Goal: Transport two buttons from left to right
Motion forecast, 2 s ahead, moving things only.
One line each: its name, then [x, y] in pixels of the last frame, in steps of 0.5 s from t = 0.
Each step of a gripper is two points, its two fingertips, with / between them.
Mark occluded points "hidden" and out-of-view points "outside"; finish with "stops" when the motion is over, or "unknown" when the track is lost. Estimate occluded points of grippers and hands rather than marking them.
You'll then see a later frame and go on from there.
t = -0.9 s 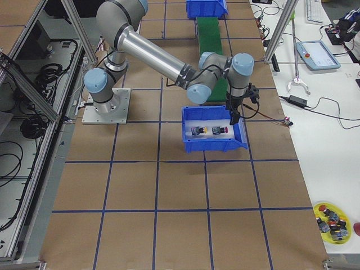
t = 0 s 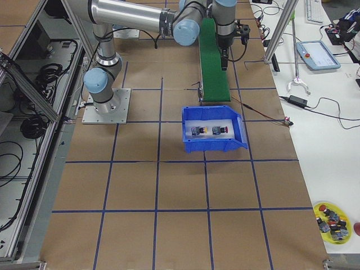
robot's right gripper: [220, 50]/[220, 64] [199, 36]/[198, 49] [190, 36]/[189, 48] stops

